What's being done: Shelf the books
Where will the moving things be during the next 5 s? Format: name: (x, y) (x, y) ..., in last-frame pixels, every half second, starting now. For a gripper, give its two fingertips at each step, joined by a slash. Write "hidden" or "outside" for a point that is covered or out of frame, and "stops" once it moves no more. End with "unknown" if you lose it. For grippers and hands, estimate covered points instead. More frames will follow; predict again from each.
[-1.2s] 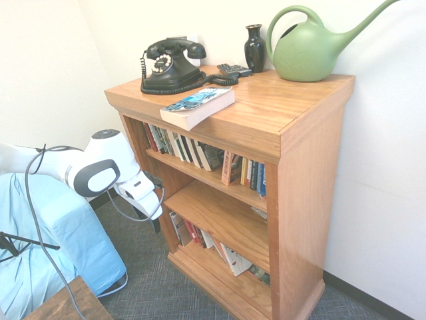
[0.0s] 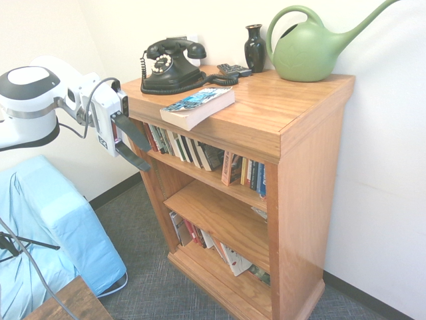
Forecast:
blue paperback book: (198, 107) (198, 107) (198, 107) (198, 107) (198, 107) (198, 108) (199, 107) (199, 105) (191, 96) (154, 107) (136, 162)
gripper: (147, 149)/(147, 168) (142, 115)/(147, 143) (160, 116)/(164, 145) (174, 109)/(178, 137) (181, 103)/(185, 131) (188, 102)/(191, 131) (191, 104)/(193, 127) (192, 110)/(193, 120) (192, 108)/(192, 114) (147, 108)/(148, 113) (126, 181)/(124, 182)

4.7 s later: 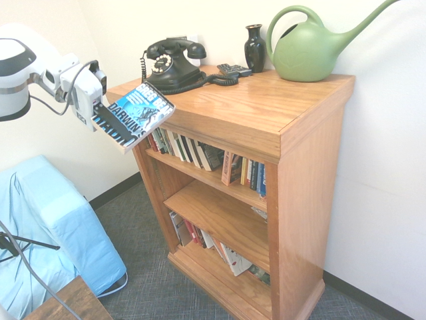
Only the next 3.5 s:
blue paperback book: (132, 117) (138, 192) (163, 194) (180, 181) (193, 172) (201, 165) (204, 159) (204, 159)
gripper: (129, 133)/(129, 136) (133, 211)/(131, 211) (160, 218)/(157, 217) (179, 202)/(176, 202) (193, 192)/(190, 192) (203, 182)/(200, 182) (205, 176)/(202, 176) (205, 176)/(202, 176)

